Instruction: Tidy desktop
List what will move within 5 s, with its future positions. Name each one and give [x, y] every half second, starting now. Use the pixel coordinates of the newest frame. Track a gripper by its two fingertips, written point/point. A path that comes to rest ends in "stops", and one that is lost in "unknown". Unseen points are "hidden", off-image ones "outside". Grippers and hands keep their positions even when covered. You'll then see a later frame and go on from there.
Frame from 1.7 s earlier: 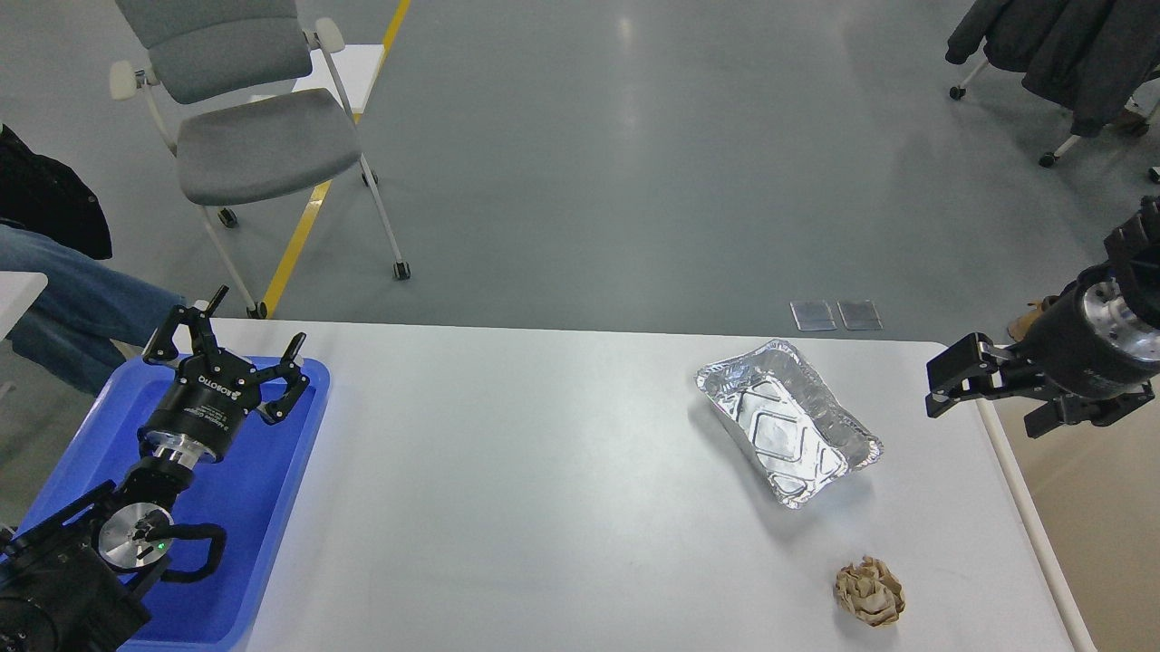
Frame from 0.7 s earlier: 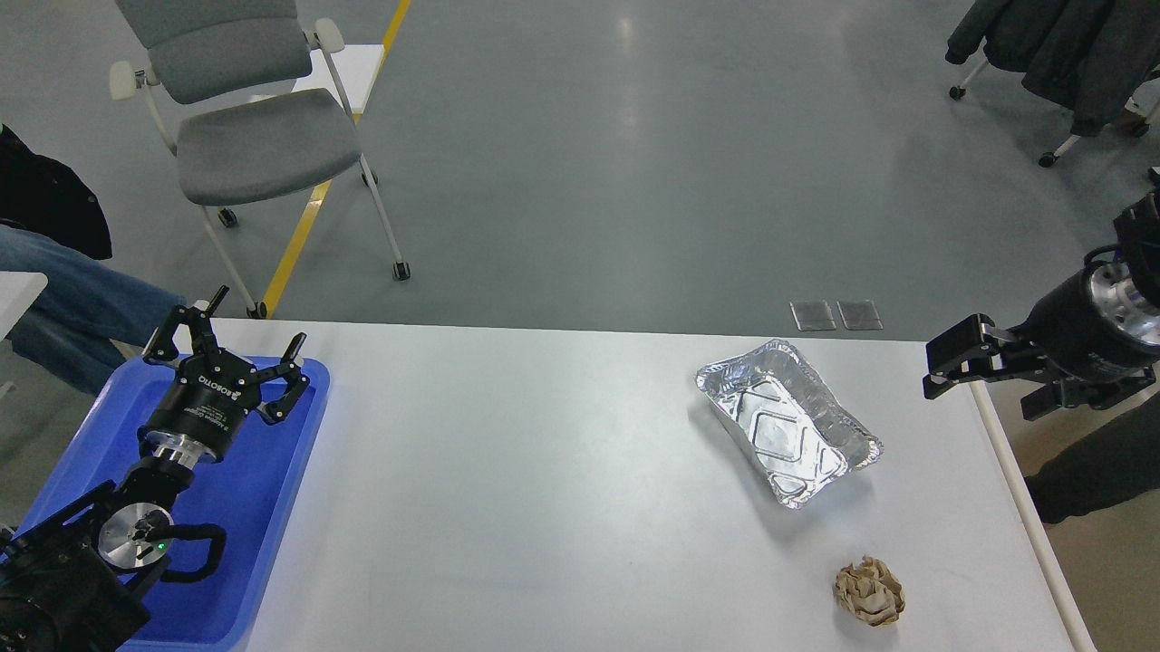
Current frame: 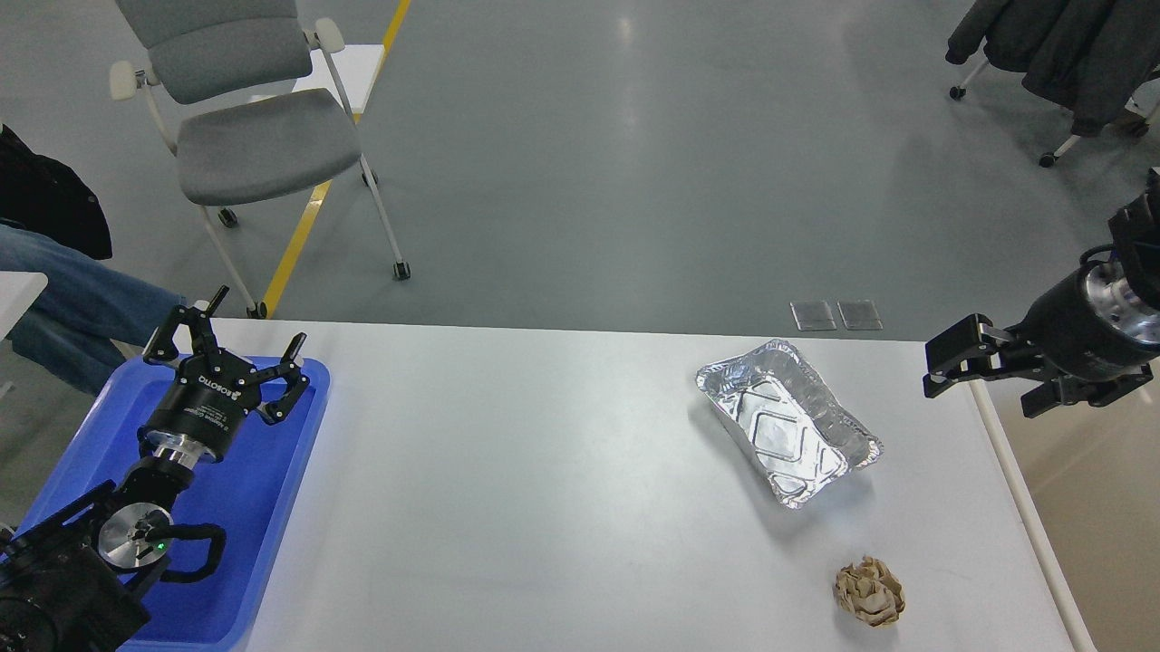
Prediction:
aluminum foil tray: [787, 422] [787, 422] [787, 422] [787, 422] [787, 422] [787, 422] [787, 422] [797, 406] [810, 378] [825, 347] [862, 293]
robot's right gripper: [916, 371]/[1002, 393] [867, 366]/[947, 392] [843, 361]/[911, 406] [843, 415]/[908, 460] [829, 440]/[889, 483] [820, 437]/[874, 480] [830, 455]/[865, 482] [834, 477]/[834, 477] [825, 462]/[825, 462] [886, 394]/[886, 394] [940, 331]/[940, 331]

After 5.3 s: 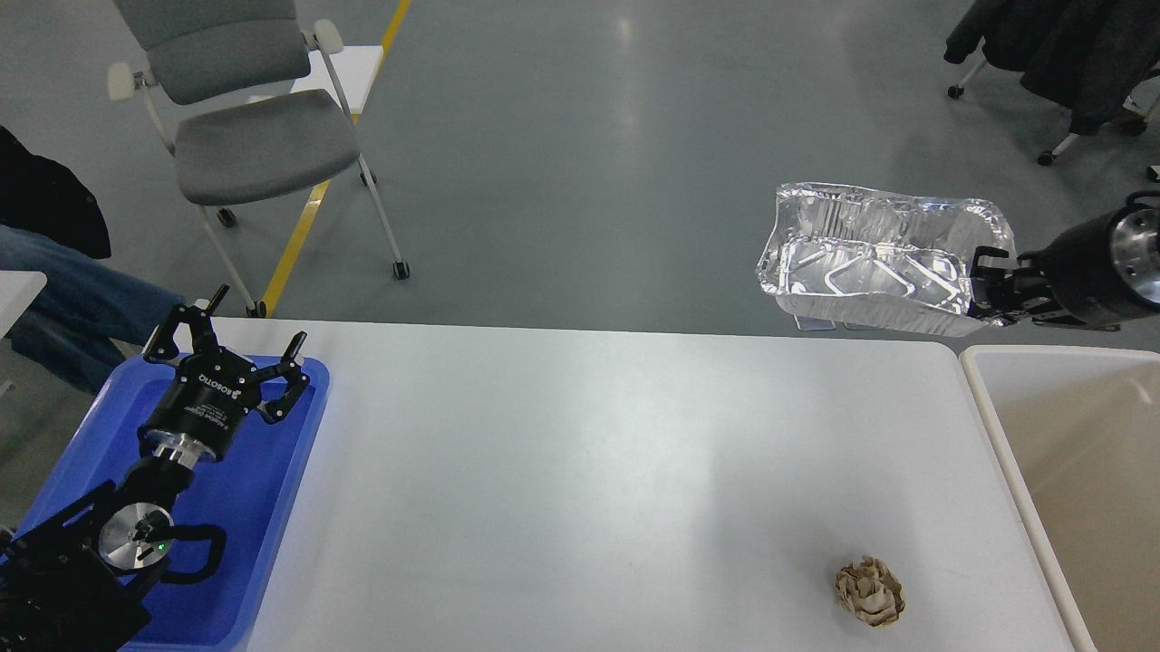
aluminum foil tray: [883, 259] [909, 216] [1040, 267] [1155, 326] hidden [1151, 435] [1079, 562] hidden hidden hidden hidden
robot's right gripper: [967, 290]/[967, 290] [992, 239]/[992, 239] [1150, 273]/[1150, 273] outside outside outside outside outside outside [1158, 129]/outside [936, 207]/[1019, 229]

